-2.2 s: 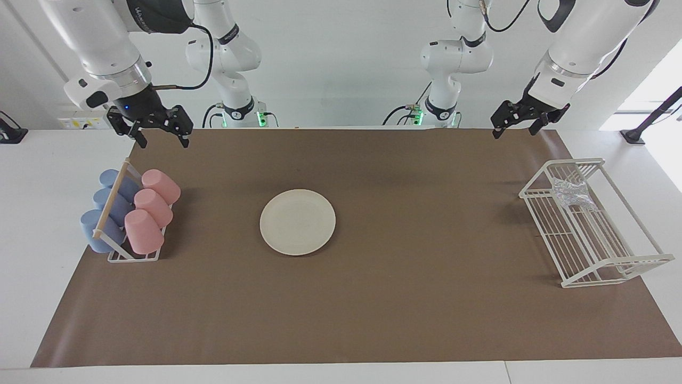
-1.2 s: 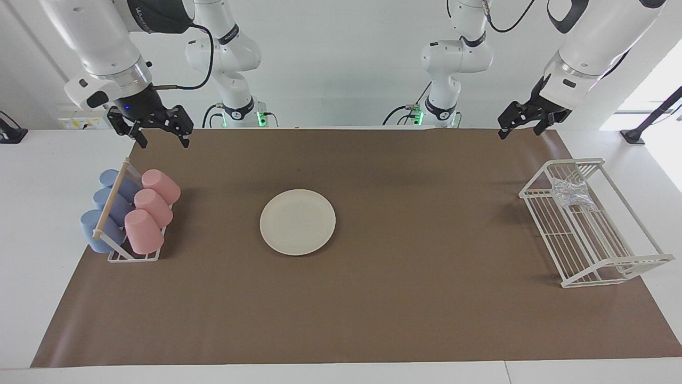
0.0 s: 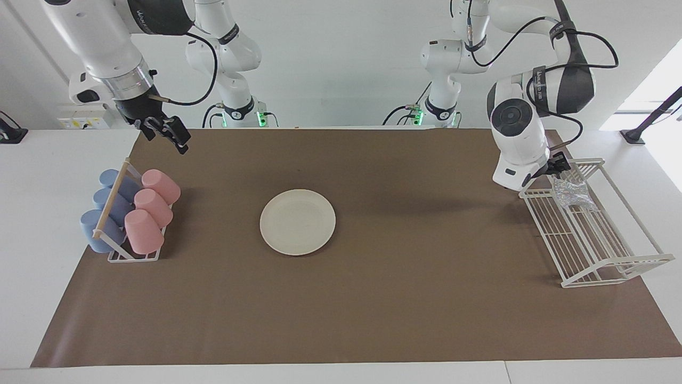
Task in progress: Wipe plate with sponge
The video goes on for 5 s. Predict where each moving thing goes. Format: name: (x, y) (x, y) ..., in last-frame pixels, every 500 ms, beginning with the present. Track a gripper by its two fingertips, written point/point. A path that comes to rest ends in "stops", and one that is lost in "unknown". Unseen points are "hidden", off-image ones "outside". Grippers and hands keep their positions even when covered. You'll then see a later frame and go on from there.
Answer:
silver mesh sponge: (572, 194) (572, 194) (574, 193) (577, 194) (581, 192) (571, 188) (509, 183) (442, 183) (404, 166) (382, 146) (377, 132)
robot's left gripper: (531, 189)/(567, 178) (538, 191)/(573, 179) (548, 191)/(572, 183) (561, 188)/(563, 187) (566, 186)/(568, 185) (567, 172)/(569, 171) (507, 172)/(509, 171) (449, 176)/(450, 176) (414, 158)/(414, 158) (393, 133)/(393, 133) (391, 115)/(391, 116)
robot's right gripper: (157, 136)/(182, 154) (168, 131)/(179, 157) (170, 130)/(181, 156) (172, 130)/(181, 156) (176, 130)/(185, 156) (187, 129)/(196, 154) (198, 126)/(207, 151) (263, 110)/(270, 135) (296, 103)/(303, 127) (347, 106)/(351, 127) (360, 115)/(363, 136)

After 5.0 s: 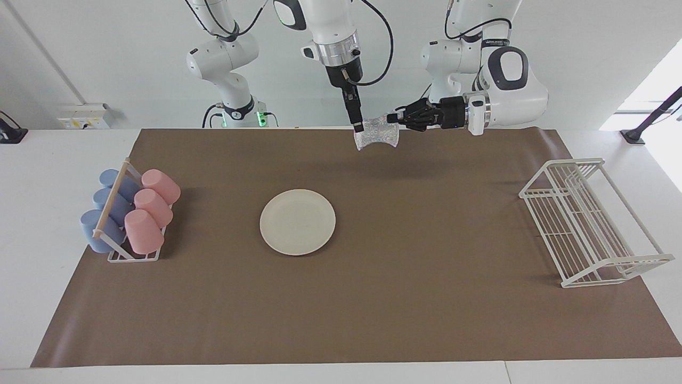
silver mesh sponge: (376, 132) (383, 131) (385, 131) (384, 128) (383, 125) (374, 132) (332, 185) (313, 209) (312, 218) (289, 226) (314, 215)
robot's left gripper: (391, 115)/(391, 116) (397, 117)/(397, 118) (399, 116)/(399, 117) (398, 112)/(398, 114) (398, 111)/(397, 113) (404, 105)/(406, 119) (411, 110)/(419, 126) (422, 122)/(438, 133) (439, 127)/(460, 135) (465, 138)/(493, 140) (483, 143)/(514, 142)
robot's right gripper: (360, 115)/(363, 136) (364, 114)/(367, 135) (371, 116)/(374, 136) (372, 125)/(374, 135) (374, 129)/(374, 132) (362, 143)/(363, 145) (317, 198)/(319, 200) (305, 218)/(306, 219) (303, 226)/(305, 227) (278, 235)/(280, 237) (307, 224)/(308, 226)

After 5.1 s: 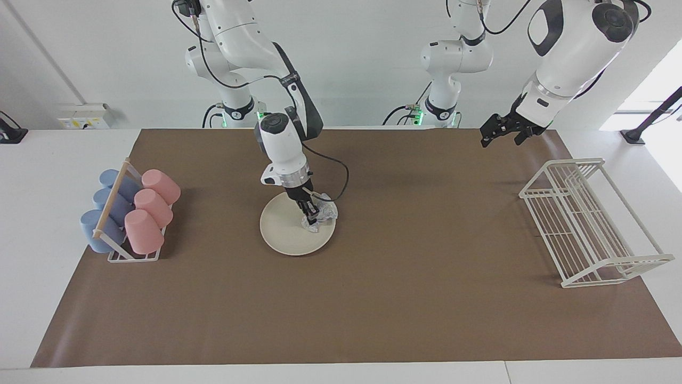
silver mesh sponge: (320, 212) (315, 217) (281, 228) (309, 219) (317, 205) (316, 151) (321, 126) (364, 117) (363, 119) (362, 122) (371, 125)
robot's left gripper: (486, 144)/(516, 142) (496, 140)/(529, 137) (495, 145)/(529, 141) (496, 147)/(530, 144) (497, 147)/(530, 144) (483, 146)/(512, 143) (437, 144)/(452, 141) (397, 141)/(402, 135) (381, 135)/(387, 126) (375, 133)/(379, 128) (376, 128)/(377, 128)
robot's right gripper: (311, 222)/(313, 224) (292, 231)/(294, 232) (272, 237)/(274, 238) (306, 224)/(308, 226) (306, 208)/(307, 210) (304, 159)/(305, 162) (317, 128)/(317, 131) (353, 125)/(354, 127) stops

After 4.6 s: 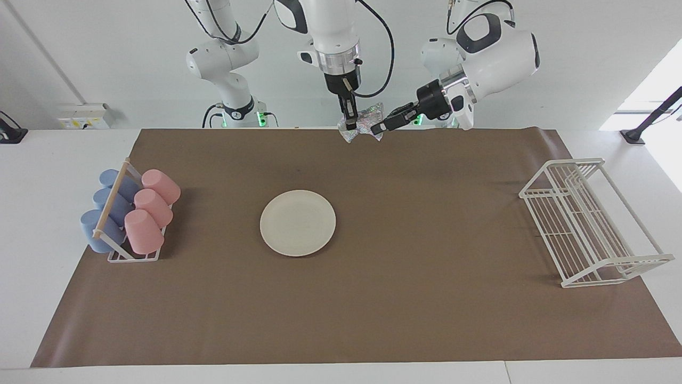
silver mesh sponge: (362, 123) (374, 126) (401, 132) (440, 139) (453, 146) (470, 147) (502, 145) (541, 147) (573, 172) (576, 179) (570, 184)
robot's left gripper: (374, 131)/(377, 128) (379, 129)/(379, 129) (417, 139)/(417, 139) (458, 146)/(458, 146) (472, 153)/(473, 152) (482, 151)/(483, 151) (503, 144)/(505, 143) (546, 145)/(548, 144) (573, 171)/(575, 170) (581, 184)/(583, 183) (574, 187)/(576, 186)
robot's right gripper: (351, 127)/(352, 129) (351, 125)/(353, 130) (334, 119)/(349, 139) (270, 137)/(300, 150) (204, 156)/(239, 160) (181, 149)/(218, 151) (160, 145)/(199, 143) (155, 135)/(194, 134) (153, 140)/(191, 138) stops

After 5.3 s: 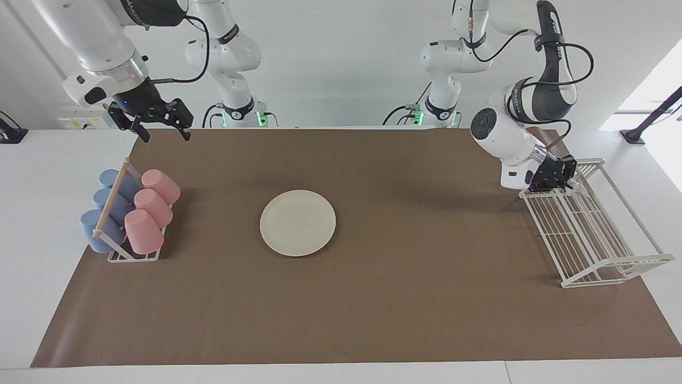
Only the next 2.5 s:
robot's left gripper: (570, 187)/(572, 186) (565, 188)/(569, 186) (551, 195)/(579, 177) (542, 197)/(572, 176) (529, 183)/(559, 162) (501, 148)/(531, 135)

